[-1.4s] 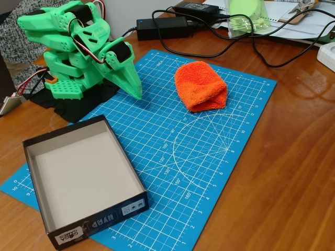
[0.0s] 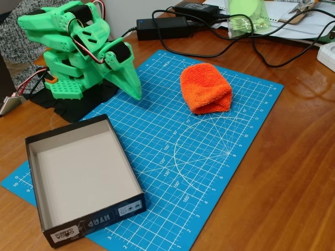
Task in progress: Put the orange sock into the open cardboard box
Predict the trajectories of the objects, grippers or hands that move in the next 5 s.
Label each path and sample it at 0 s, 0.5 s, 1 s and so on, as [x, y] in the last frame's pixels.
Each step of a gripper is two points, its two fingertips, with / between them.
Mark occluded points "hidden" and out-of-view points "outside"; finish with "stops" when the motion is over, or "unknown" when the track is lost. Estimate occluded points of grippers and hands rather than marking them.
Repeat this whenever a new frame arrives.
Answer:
orange sock: [206, 89] [207, 89] [209, 90] [210, 90] [203, 86] [134, 95] [83, 124] [87, 167] [97, 172] [83, 177] [79, 178]
gripper: [141, 97]/[141, 97] [158, 84]/[162, 81] [179, 83]/[198, 71] [196, 106]/[218, 96] [204, 91]/[205, 91] [141, 67]/[142, 66] [66, 124]/[66, 124] [81, 167]/[84, 167] [98, 151]/[104, 148] [121, 116]/[121, 116] [133, 84]/[133, 84]

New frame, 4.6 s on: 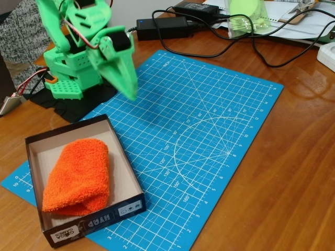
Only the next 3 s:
gripper: [134, 101]/[134, 101] [131, 90]/[132, 90] [133, 97]/[133, 97] stops

